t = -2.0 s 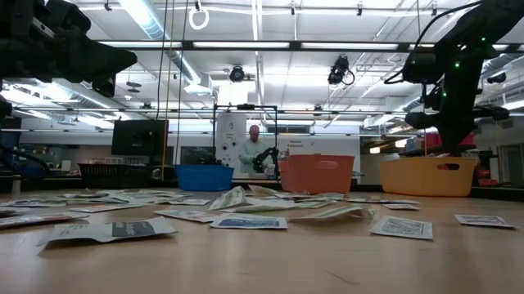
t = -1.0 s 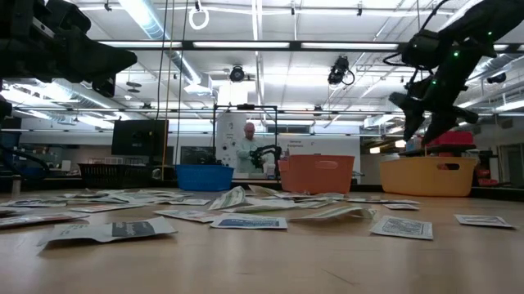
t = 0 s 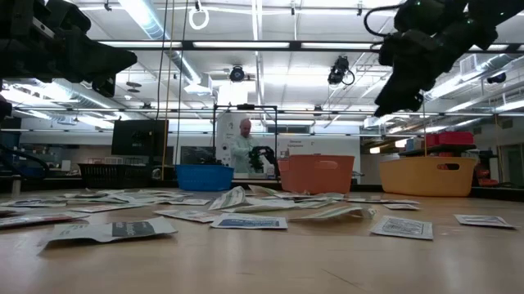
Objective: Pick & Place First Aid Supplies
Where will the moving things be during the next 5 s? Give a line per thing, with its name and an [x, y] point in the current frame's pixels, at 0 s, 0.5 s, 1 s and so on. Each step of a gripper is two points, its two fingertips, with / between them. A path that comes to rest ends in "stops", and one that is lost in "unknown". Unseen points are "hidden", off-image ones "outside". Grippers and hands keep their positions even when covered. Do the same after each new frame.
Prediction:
white printed first aid packet: [484, 220] [484, 220] [484, 220] [484, 220] [484, 220] [485, 220] [485, 220] [489, 220] [489, 220] [486, 218] [473, 205]
robot's right gripper: [376, 104]/[375, 115] [376, 84]/[360, 99] [437, 111]/[395, 120] outside/[449, 172] outside/[439, 199] outside/[439, 216] outside/[456, 231] outside/[468, 239] outside/[478, 242] [512, 239]/[470, 233] [487, 222]/[458, 218]

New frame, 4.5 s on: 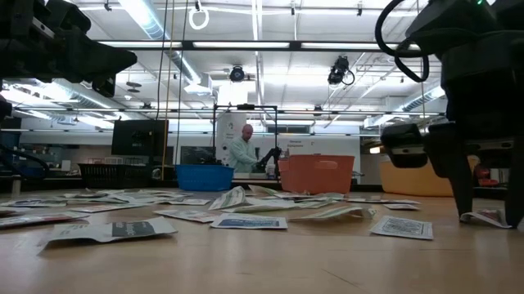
white printed first aid packet: [486, 218] [473, 205] [459, 192] [417, 146] [375, 100] [332, 54] [296, 9] hidden hidden hidden hidden
robot's left gripper: [136, 59]/[134, 57] [136, 59]/[134, 57] [136, 60]/[134, 57] [136, 60]/[134, 57] [136, 59]/[134, 57] [136, 60]/[134, 57] [136, 60]/[134, 57] [136, 60]/[134, 57] [136, 60]/[134, 57] [137, 44]/[135, 41] [138, 19]/[135, 11]
robot's right gripper: [512, 239]/[470, 233] [487, 222]/[458, 218] [471, 196]/[447, 194] [450, 164]/[430, 162] [383, 111]/[368, 110] [325, 46]/[316, 48] outside outside outside outside outside

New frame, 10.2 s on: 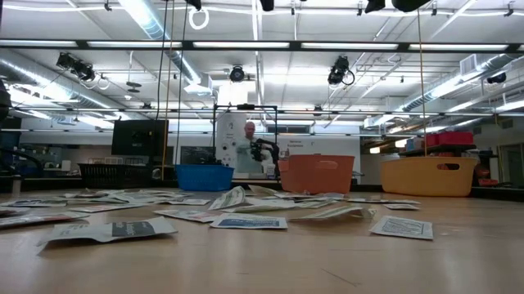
white printed first aid packet: hidden hidden hidden hidden hidden [271, 38] [244, 88] [219, 114] [214, 123] hidden hidden
robot's left gripper: outside outside outside outside outside [271, 49]/[271, 49] [236, 99]/[236, 99] [211, 121]/[211, 121] [208, 132]/[208, 132] [206, 163]/[206, 163] [203, 164]/[212, 162]

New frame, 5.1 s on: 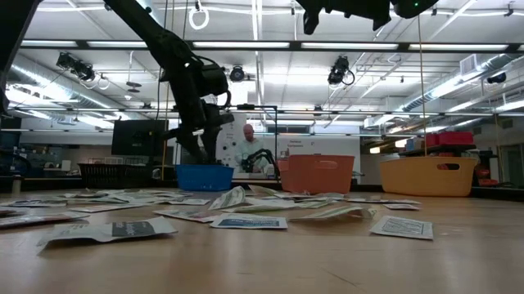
robot's left gripper: [202, 161]/[215, 158] [218, 100]/[228, 92] [223, 45]/[229, 33] [227, 20]/[229, 3] outside outside outside outside outside outside outside
robot's right gripper: outside outside/[281, 5] [292, 0]/[287, 16] [347, 3]/[343, 18] [398, 35]/[390, 49] [403, 86]/[386, 99] [414, 139]/[397, 149] [405, 159]/[391, 165] [398, 189]/[389, 195] [406, 207]/[394, 206] [419, 216]/[406, 213]

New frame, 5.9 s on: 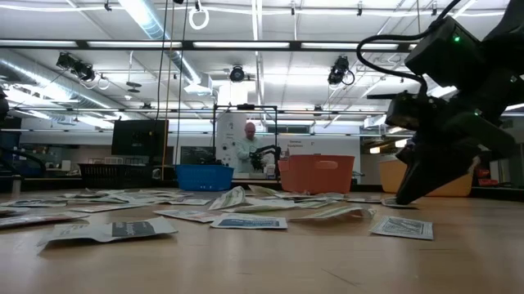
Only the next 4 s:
small white sachet: [399, 203] [368, 178] [320, 122] [289, 71] [277, 28] [269, 5] [267, 10] stops
robot's left gripper: outside outside outside outside outside [249, 8]/outside [249, 15]/outside [257, 20]/outside [263, 28]/[270, 7]
robot's right gripper: [400, 206]/[399, 206] [370, 177]/[370, 178] [323, 119]/[323, 119] [287, 66]/[287, 67] [280, 16]/[281, 16] outside/[277, 0] [277, 2]/[277, 2] [274, 12]/[274, 12] [273, 11]/[274, 11]

